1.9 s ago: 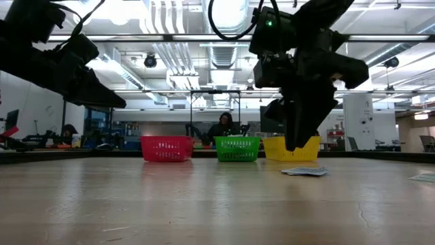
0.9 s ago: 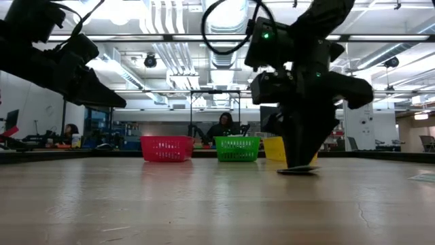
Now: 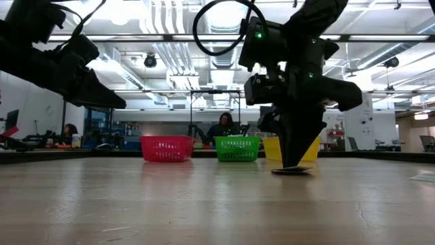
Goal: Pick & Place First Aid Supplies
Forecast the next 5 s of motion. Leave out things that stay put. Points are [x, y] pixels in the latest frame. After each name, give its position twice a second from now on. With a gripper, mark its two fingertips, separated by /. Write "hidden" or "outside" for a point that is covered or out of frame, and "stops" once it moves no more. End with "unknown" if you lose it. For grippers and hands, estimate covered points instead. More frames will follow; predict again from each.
robot's right gripper: [290, 168]/[290, 168] [303, 135]/[296, 139] [311, 150]/[299, 152] [311, 163]/[298, 163] [312, 174]/[298, 174] [308, 181]/[303, 180] [294, 153]/[291, 154] [323, 125]/[317, 135] [289, 132]/[299, 143] [305, 154]/[318, 161] [309, 162]/[322, 169]

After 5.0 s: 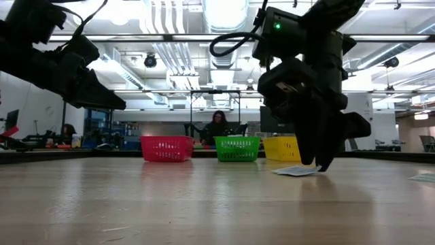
white gauze packet: [296, 170] [298, 169] [301, 160] [294, 104] [242, 32] [243, 67] [244, 102] [242, 130] [238, 140] [235, 145] [234, 146]
robot's right gripper: [309, 162]/[322, 169] [318, 181]/[325, 184] [321, 178]/[321, 178] [304, 101]/[304, 101] [239, 28]/[239, 28] [235, 68]/[235, 68] [240, 107]/[240, 107] [244, 125]/[244, 125] [249, 137]/[249, 137] [245, 140]/[246, 140] [238, 122]/[239, 122]

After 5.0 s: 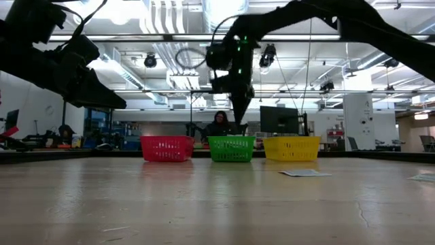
white gauze packet: [304, 173] [304, 173] [304, 173] [304, 173] [304, 173] [304, 173] [292, 140] [272, 86] [251, 32] [228, 13] [221, 58]
robot's right gripper: [238, 122]/[239, 122] [257, 50]/[254, 54] [288, 42]/[284, 47] [307, 93]/[300, 96] [315, 126]/[300, 132] [314, 173]/[301, 173] [310, 182]/[304, 181] [300, 170]/[300, 170] [255, 91]/[255, 91] outside [222, 83]/[222, 83]

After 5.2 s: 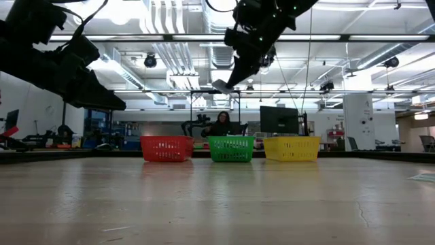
white gauze packet: [222, 86] [229, 120] [230, 130] [231, 142] stops
robot's right gripper: [227, 87]/[227, 87] [232, 117]/[232, 117] [236, 129]/[236, 129] [232, 125]/[233, 124] [256, 105]/[256, 108] [313, 86]/[309, 92] [354, 72]/[346, 82] [407, 114]/[392, 121] [422, 124]/[405, 131] [434, 150]/[416, 155] outside/[427, 193]

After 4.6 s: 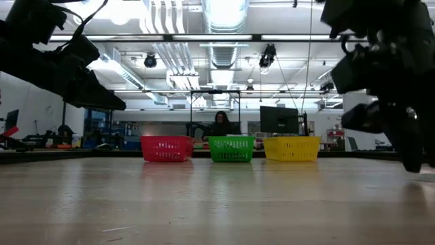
pale green bandage packet: [425, 178] [426, 178] [425, 178] [341, 168] [338, 169] [335, 170] [339, 170] [349, 171] [342, 172] [337, 171] [329, 160]
robot's right gripper: outside/[419, 167] outside/[423, 193] [422, 192]/[409, 191] [338, 165]/[333, 162] [340, 157]/[333, 155] [341, 161]/[333, 158] [346, 171]/[339, 168] [350, 155]/[343, 156] [340, 177]/[334, 175] [344, 181]/[342, 180] [346, 169]/[346, 169]

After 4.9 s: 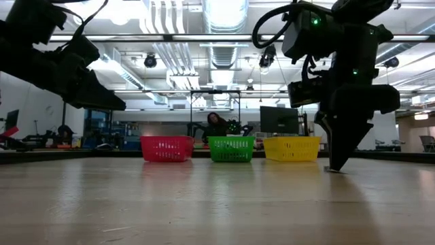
pale green bandage packet: [334, 169] [311, 120] [288, 71] [283, 93] [290, 133] [287, 137] hidden hidden hidden hidden hidden
robot's right gripper: [342, 174]/[342, 174] [321, 124]/[321, 124] [294, 72]/[294, 72] [289, 91]/[289, 91] [296, 134]/[296, 134] [286, 136]/[286, 136] [277, 130]/[279, 130] [286, 113]/[288, 113] [289, 71]/[290, 72] [323, 58]/[322, 60] [402, 65]/[399, 69]

